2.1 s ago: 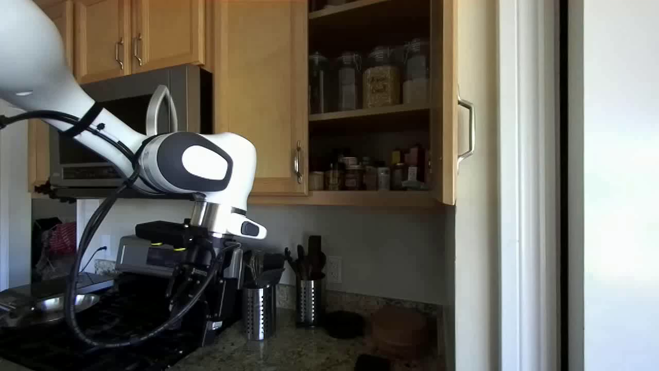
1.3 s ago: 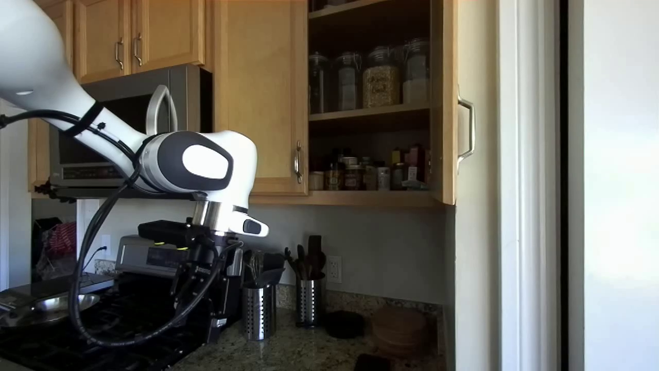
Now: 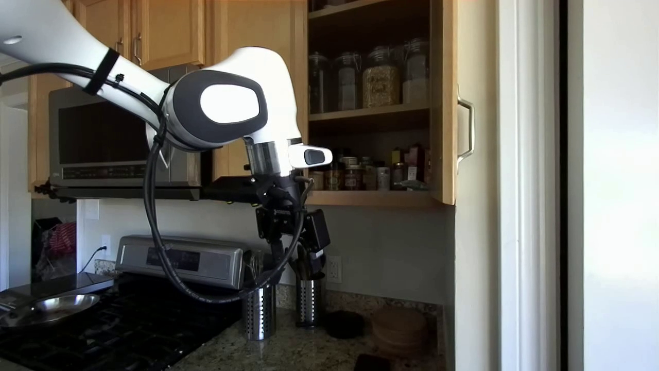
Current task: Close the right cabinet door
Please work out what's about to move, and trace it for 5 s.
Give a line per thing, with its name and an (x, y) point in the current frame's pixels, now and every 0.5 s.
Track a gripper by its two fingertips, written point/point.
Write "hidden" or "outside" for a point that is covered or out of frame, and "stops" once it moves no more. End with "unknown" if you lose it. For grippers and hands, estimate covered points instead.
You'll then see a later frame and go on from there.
wooden cabinet door with metal handle: (446, 101) (446, 101) (446, 101) (446, 101) (446, 101) (446, 101) (442, 101) (436, 101) (407, 100) (382, 99) (374, 99)
gripper: (315, 271)/(281, 262) (348, 252)/(307, 247) (382, 245)/(333, 241) (420, 203)/(362, 206) (443, 167)/(384, 175) (461, 146)/(400, 162) (462, 166)/(402, 175) (453, 170)/(395, 176) (391, 193)/(342, 192) (345, 193)/(300, 190) (295, 185)/(252, 176)

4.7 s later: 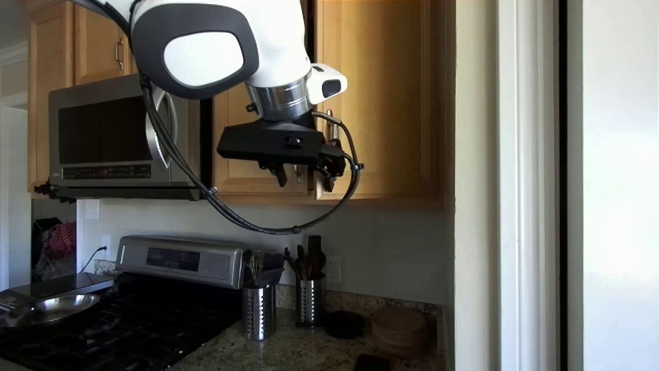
gripper: (331, 190)/(288, 186) (275, 183)/(232, 170) (295, 195)/(248, 184) (348, 201)/(315, 197) (340, 184)/(333, 183) (334, 163)/(332, 162) (324, 153)/(322, 152) (295, 144)/(294, 143) (301, 146)/(299, 145) (328, 161)/(326, 160) (331, 173)/(329, 172)

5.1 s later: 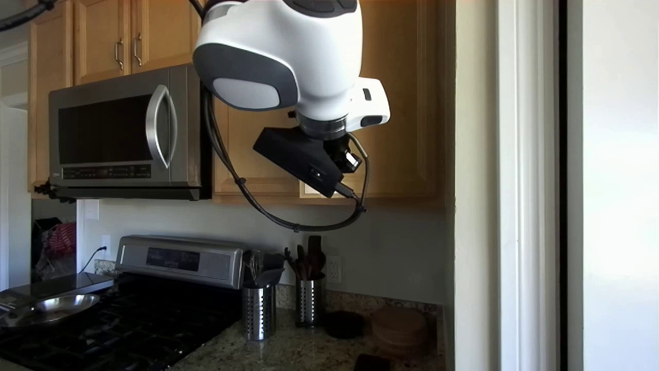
gripper: (332, 174)/(330, 173) (330, 181)/(328, 180) (306, 176)/(304, 175) (300, 167)/(299, 166) (319, 169)/(317, 169) (316, 168)/(314, 167) (316, 166)/(314, 166) (318, 168)/(317, 168) (329, 183)/(327, 183) (347, 218)/(338, 217) (339, 238)/(308, 237)

